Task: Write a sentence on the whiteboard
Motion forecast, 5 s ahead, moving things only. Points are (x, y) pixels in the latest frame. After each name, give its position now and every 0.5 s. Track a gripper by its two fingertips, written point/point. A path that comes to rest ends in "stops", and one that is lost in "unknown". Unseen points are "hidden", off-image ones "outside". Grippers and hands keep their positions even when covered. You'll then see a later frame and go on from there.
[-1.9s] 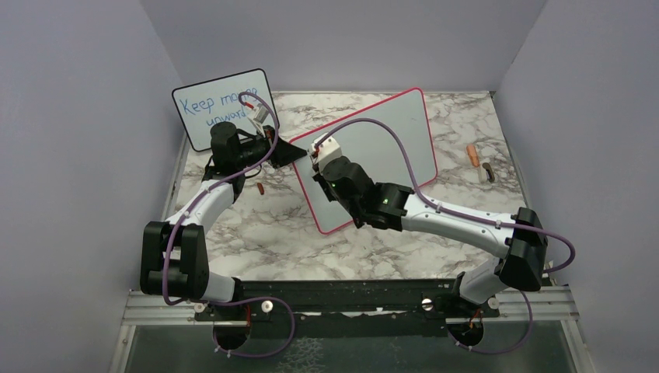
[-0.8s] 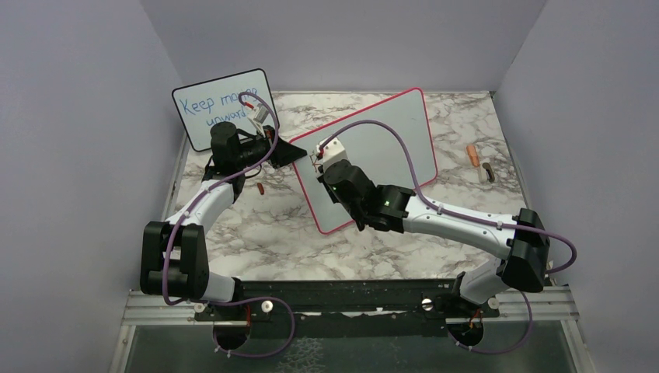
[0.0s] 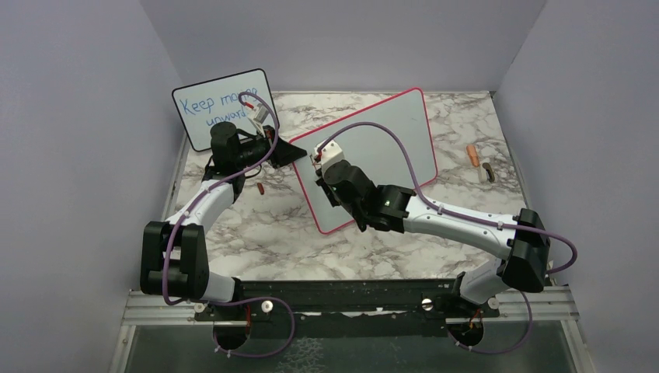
white marker pen: (323, 176) (331, 172) (336, 168) (336, 167) (335, 168) (334, 168) (333, 168) (331, 169) (330, 170) (331, 172) (333, 174)

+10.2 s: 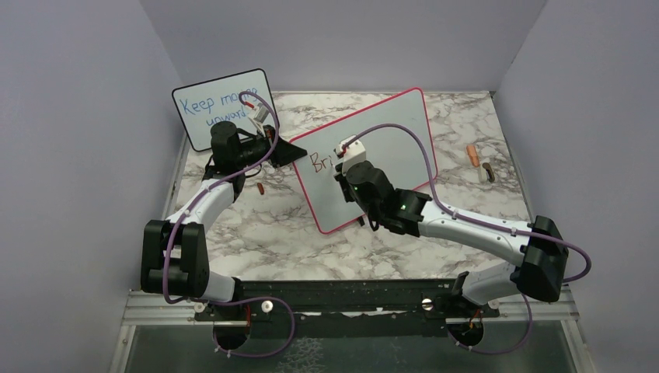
robot's right gripper: (341, 175)/(344, 173) (343, 173)/(346, 172) (349, 166)/(352, 165) (348, 163)/(351, 162) (348, 167)/(350, 165) (348, 169)/(350, 168) (344, 166)/(347, 164) (343, 166)/(346, 164) (345, 169)/(347, 167) stops

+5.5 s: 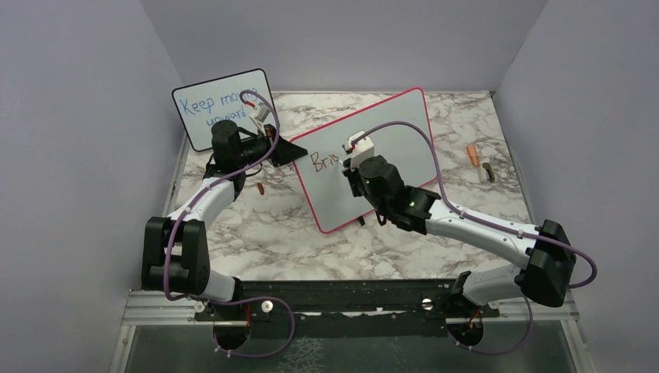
robot's right gripper: (348, 169)/(351, 168) (347, 167)/(350, 166) (349, 172)/(352, 170) (351, 178)/(353, 177) (347, 181)/(349, 180) (348, 170)/(351, 169) (349, 160)/(351, 158) stops

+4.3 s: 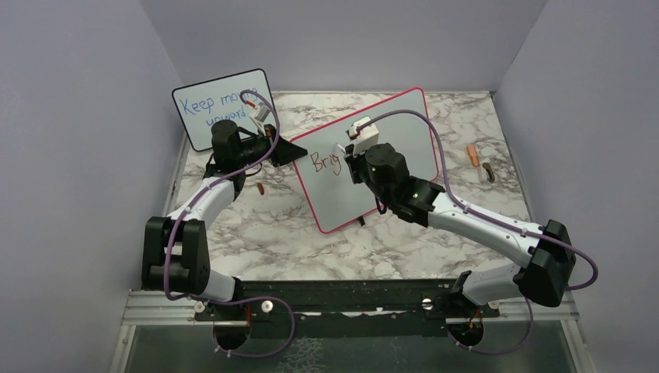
robot's right gripper: (346, 155)/(349, 154) (346, 155)/(349, 154) (345, 157)/(348, 155) (346, 157)/(349, 156) (349, 163)/(352, 161) (351, 168)/(354, 167) stops

